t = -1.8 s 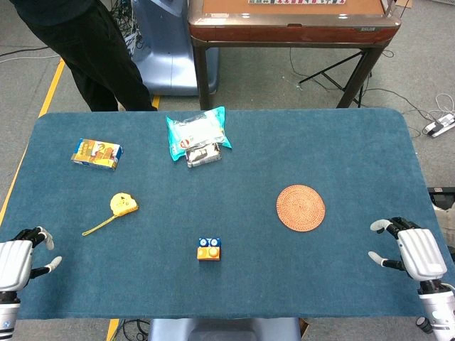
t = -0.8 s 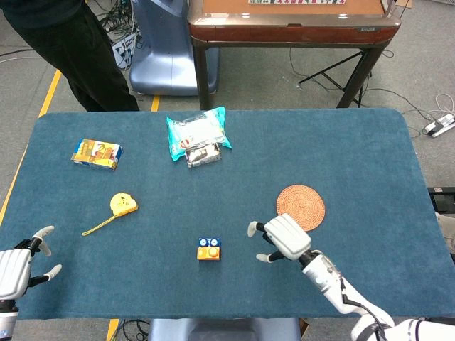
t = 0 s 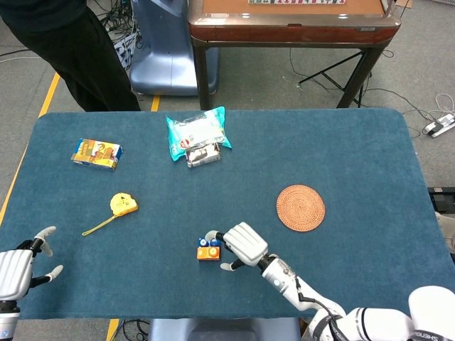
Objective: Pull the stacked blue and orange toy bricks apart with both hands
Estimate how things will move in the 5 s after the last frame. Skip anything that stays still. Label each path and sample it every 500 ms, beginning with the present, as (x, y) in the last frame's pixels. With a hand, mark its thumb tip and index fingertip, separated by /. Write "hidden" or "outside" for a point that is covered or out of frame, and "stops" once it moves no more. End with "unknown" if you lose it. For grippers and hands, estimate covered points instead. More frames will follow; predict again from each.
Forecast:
blue toy brick: (209, 249) (207, 245) (207, 241) (207, 241) (207, 241) (207, 242) (207, 240) (210, 228) (216, 206) (215, 192) (208, 188)
orange toy brick: (208, 254) (208, 249) (210, 244) (210, 244) (210, 244) (210, 244) (209, 243) (212, 232) (221, 210) (222, 196) (215, 192)
left robot hand: (62, 267)/(55, 228) (64, 270)/(57, 231) (65, 269)/(59, 231) (65, 269)/(60, 230) (67, 270)/(61, 231) (67, 270)/(61, 232) (69, 269)/(62, 231) (86, 253)/(79, 213) (127, 224)/(123, 183) (166, 207)/(165, 164) (185, 206)/(184, 161)
right robot hand: (221, 266)/(207, 239) (218, 255)/(206, 227) (218, 247)/(208, 224) (222, 247)/(216, 230) (218, 247)/(213, 230) (218, 248)/(214, 232) (217, 248)/(214, 233) (219, 238)/(219, 222) (227, 218)/(229, 200) (228, 206)/(231, 186) (221, 202)/(224, 182)

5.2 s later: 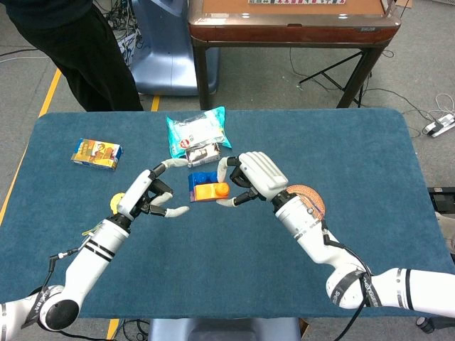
blue toy brick: (204, 187) (198, 192) (195, 196) (195, 198) (197, 199) (197, 198) (196, 199) (191, 205) (194, 212) (215, 241) (246, 250)
orange toy brick: (211, 191) (206, 195) (202, 200) (202, 201) (204, 201) (205, 201) (206, 201) (222, 195) (247, 198) (215, 189) (207, 186)
left robot hand: (188, 208)/(187, 162) (194, 211)/(194, 170) (196, 212)/(196, 180) (197, 215)/(198, 183) (198, 215)/(199, 183) (198, 215)/(198, 183) (196, 216)/(196, 183) (191, 220)/(191, 188) (194, 227)/(195, 198) (183, 227)/(182, 183) (126, 230)/(122, 183)
right robot hand: (217, 201)/(220, 181) (212, 205)/(215, 185) (208, 208)/(211, 188) (207, 211)/(210, 190) (209, 210)/(212, 191) (211, 210)/(214, 190) (212, 210)/(215, 190) (227, 205)/(231, 185) (252, 205)/(255, 189) (259, 207)/(250, 166) (298, 214)/(286, 171)

